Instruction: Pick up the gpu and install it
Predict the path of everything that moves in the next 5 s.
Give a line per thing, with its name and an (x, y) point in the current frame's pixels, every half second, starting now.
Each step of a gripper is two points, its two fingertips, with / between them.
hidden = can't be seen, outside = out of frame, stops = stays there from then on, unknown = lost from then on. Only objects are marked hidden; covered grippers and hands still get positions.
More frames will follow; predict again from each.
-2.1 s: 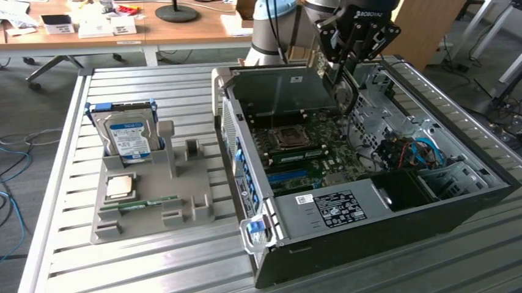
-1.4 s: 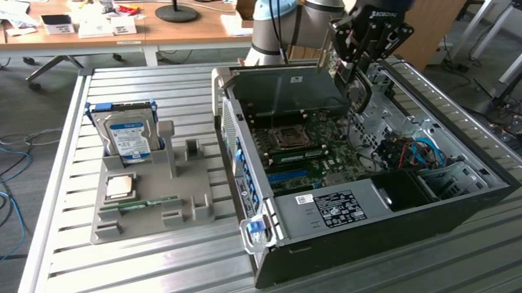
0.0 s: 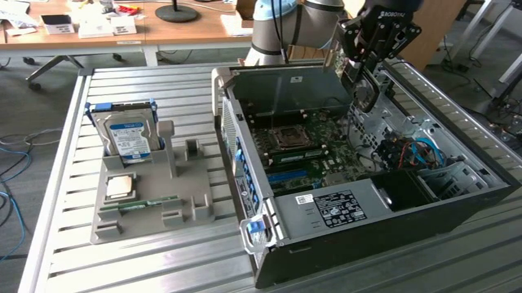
graphics card with fan: (354, 77) (356, 77) (359, 76) (364, 75) (367, 74) (370, 73) (373, 73) (374, 72) (375, 72) (378, 72) (382, 72)
gripper: (363, 78)/(354, 79) (363, 78)/(355, 79) (367, 78)/(359, 78) (372, 77)/(364, 78) (378, 77)/(370, 77) (383, 76)/(375, 77) (384, 76)/(375, 77) (384, 76)/(375, 77) (384, 76)/(376, 77) (388, 76)/(380, 76) (393, 76)/(384, 76)

